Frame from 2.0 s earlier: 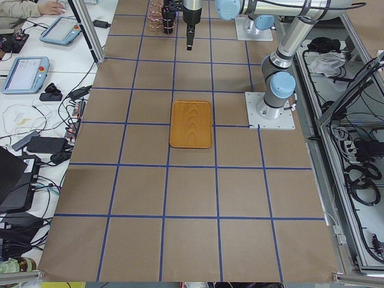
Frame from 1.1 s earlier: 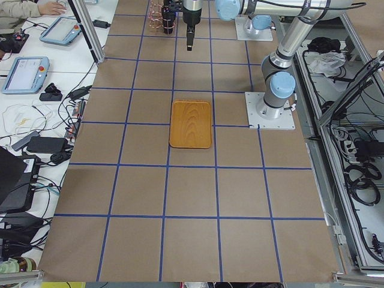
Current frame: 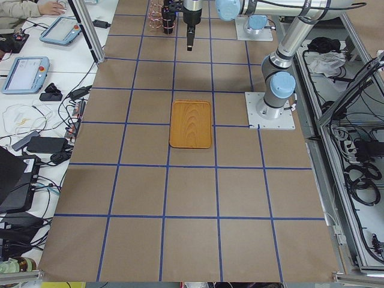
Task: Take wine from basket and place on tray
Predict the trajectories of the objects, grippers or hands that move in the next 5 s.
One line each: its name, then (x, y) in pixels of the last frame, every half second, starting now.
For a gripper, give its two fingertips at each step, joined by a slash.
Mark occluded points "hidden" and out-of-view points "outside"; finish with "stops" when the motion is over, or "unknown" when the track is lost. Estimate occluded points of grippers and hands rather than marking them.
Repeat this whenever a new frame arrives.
dark wine bottle: (169, 10) (169, 10) (169, 10) (169, 10) (169, 10) hidden hidden hidden hidden (190, 45) (189, 52)
robot's left gripper: (190, 51)/(190, 39) (190, 51)/(190, 39) (190, 51)/(190, 39) (190, 51)/(190, 39) (190, 51)/(190, 40) (190, 51)/(190, 40) (190, 51)/(190, 39) (188, 52)/(188, 40) (186, 55)/(185, 42) (186, 62)/(184, 49) (188, 68)/(185, 57)
robot's right gripper: outside outside outside outside outside outside outside outside (191, 4)/(191, 1) (191, 30)/(191, 26) (190, 41)/(190, 38)

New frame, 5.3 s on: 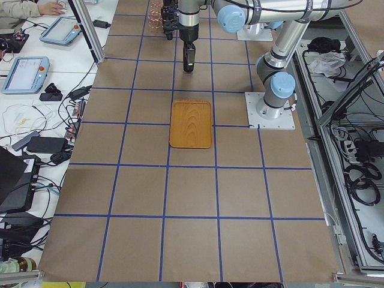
robot's left gripper: (190, 69)/(187, 58) (191, 70)/(188, 59) (190, 70)/(188, 58) (189, 66)/(187, 54) (189, 55)/(189, 44) (189, 46)/(190, 35) (188, 41)/(189, 30) (187, 41)/(190, 31) (189, 43)/(191, 35) (190, 45)/(192, 37) (191, 44)/(192, 40)
robot's right gripper: (189, 42)/(190, 38) (190, 43)/(190, 39) (186, 44)/(186, 37) (182, 31)/(182, 22) (179, 6)/outside outside outside outside outside outside outside

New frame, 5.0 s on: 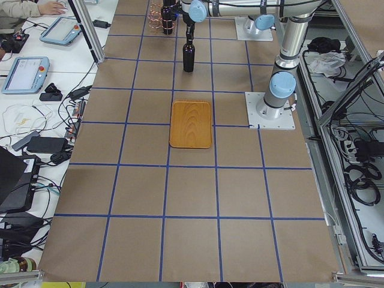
dark wine bottle: (188, 55) (187, 55) (181, 63) (177, 74) (183, 90) (188, 106) (189, 108) (191, 110) stops
robot's left gripper: (191, 44)/(192, 40) (190, 43)/(191, 40) (184, 44)/(185, 41) (178, 61)/(179, 57) (186, 82)/(186, 78) (191, 95)/(191, 90) (191, 100)/(192, 95) (191, 102)/(191, 97) (191, 102)/(191, 94) (189, 99)/(189, 84) (184, 75)/(181, 62)

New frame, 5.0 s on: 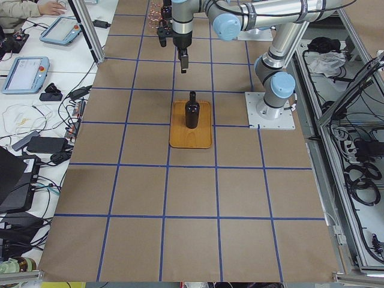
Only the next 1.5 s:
robot's left gripper: (184, 74)/(181, 60) (183, 55)/(182, 43) (186, 48)/(186, 35) (189, 48)/(189, 35)

